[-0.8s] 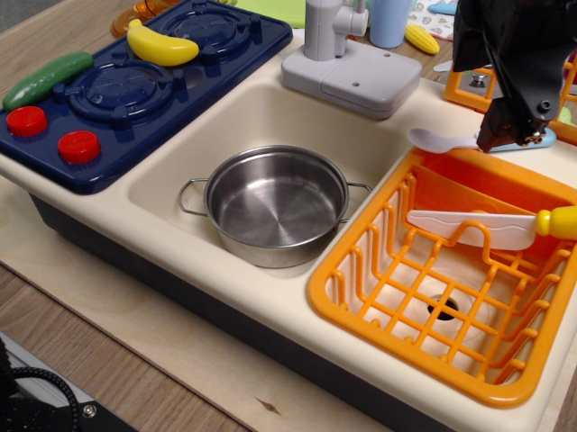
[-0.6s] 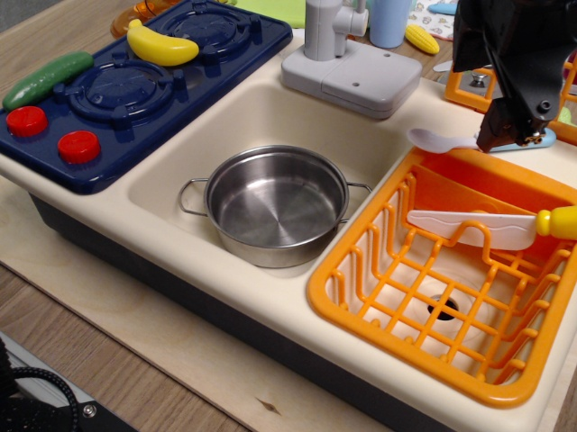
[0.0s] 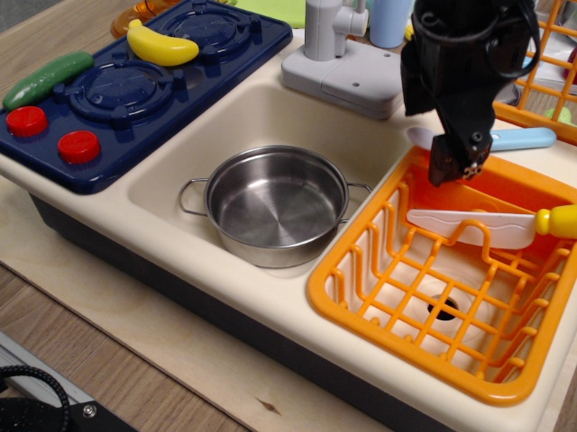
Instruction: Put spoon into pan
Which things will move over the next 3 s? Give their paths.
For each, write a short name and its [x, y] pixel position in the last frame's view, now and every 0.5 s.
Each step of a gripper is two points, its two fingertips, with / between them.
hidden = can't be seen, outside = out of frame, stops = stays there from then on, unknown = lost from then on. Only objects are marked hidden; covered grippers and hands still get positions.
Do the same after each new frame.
spoon with light blue handle: [481, 139] [477, 136] [462, 136] [446, 136] [431, 136] [371, 139] [311, 142]
black robot gripper: [437, 184]/[409, 114] [422, 179]/[396, 123] [416, 179]/[392, 141] [409, 178]/[388, 158] [402, 178]/[384, 175] [332, 179]/[317, 171] [262, 180]/[250, 167]

